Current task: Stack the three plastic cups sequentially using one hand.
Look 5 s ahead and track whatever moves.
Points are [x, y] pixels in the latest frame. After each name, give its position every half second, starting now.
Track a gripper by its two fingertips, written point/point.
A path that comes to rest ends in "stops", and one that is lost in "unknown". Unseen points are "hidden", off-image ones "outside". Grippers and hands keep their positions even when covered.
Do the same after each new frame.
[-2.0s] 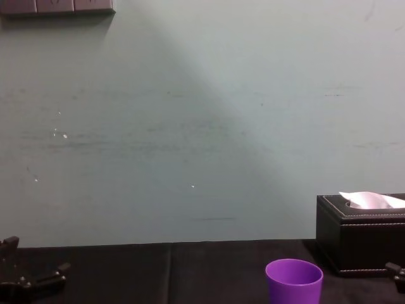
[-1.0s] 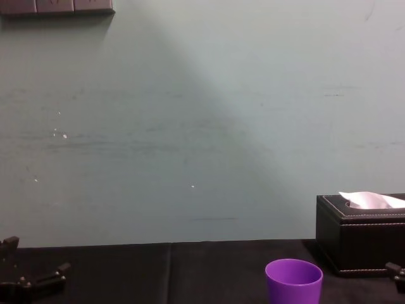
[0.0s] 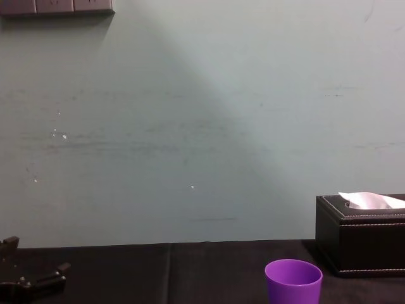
blue plastic cup: hidden hidden hidden hidden hidden hidden hidden hidden hidden [385, 249] [341, 223]

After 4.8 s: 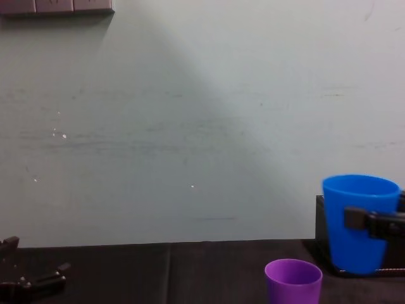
blue plastic cup: [359, 223] [314, 224] [296, 240] [295, 252] [294, 277] [294, 289] stops
right gripper: [348, 217]/[376, 200] [302, 218]/[328, 202] [284, 235]/[311, 219] [284, 249]/[310, 231] [282, 252]/[312, 231] [281, 252]/[313, 231] [311, 261]/[338, 239] outside outside outside outside

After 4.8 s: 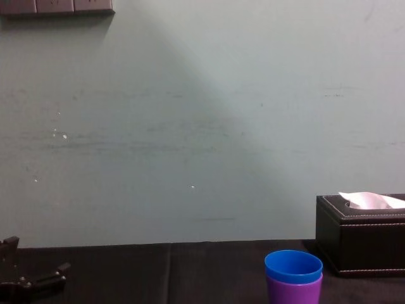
lime green plastic cup: hidden hidden hidden hidden hidden [327, 283] [336, 242] [320, 223] [304, 223] [297, 234] [296, 246]
right gripper: outside outside outside outside outside outside [328, 242]/[351, 222] [311, 220]/[334, 203] [295, 220]/[318, 203] [289, 232]/[312, 215] [287, 246]/[310, 228]

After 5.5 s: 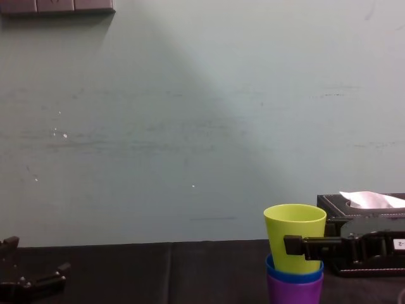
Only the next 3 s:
lime green plastic cup: [296, 246] [294, 280] stops
right gripper: [287, 244]/[310, 227] [286, 247]/[313, 226] [294, 243]/[320, 222] [358, 229]/[391, 213] outside outside outside

